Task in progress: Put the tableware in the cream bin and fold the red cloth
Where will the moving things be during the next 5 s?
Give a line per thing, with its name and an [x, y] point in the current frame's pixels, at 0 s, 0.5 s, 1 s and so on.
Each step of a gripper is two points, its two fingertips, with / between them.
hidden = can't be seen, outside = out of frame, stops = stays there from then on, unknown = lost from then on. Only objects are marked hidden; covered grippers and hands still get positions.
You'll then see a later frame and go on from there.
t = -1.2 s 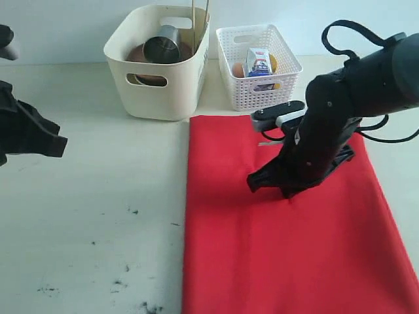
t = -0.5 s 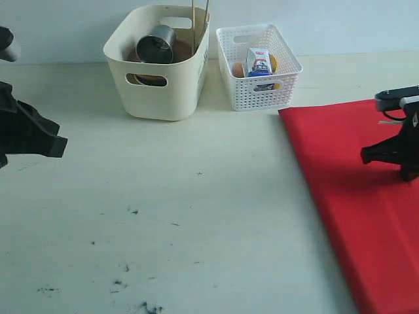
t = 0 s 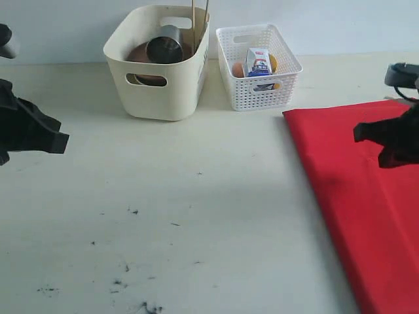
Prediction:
red cloth: [376, 194] [374, 178] [373, 172] [369, 157] [365, 133] [363, 124] [360, 113] stops
robot's left gripper: [71, 130]/[73, 130] [71, 130]/[73, 130] [71, 132]/[72, 133] [70, 133]/[72, 133] [70, 133]/[72, 134] [71, 140]/[73, 141] [72, 140]/[74, 141] [40, 81]/[42, 82] outside outside outside
robot's right gripper: [384, 163]/[384, 163] [384, 175]/[384, 175] outside outside [410, 132]/[410, 132] [401, 132]/[401, 132] [375, 112]/[376, 112] outside outside stops

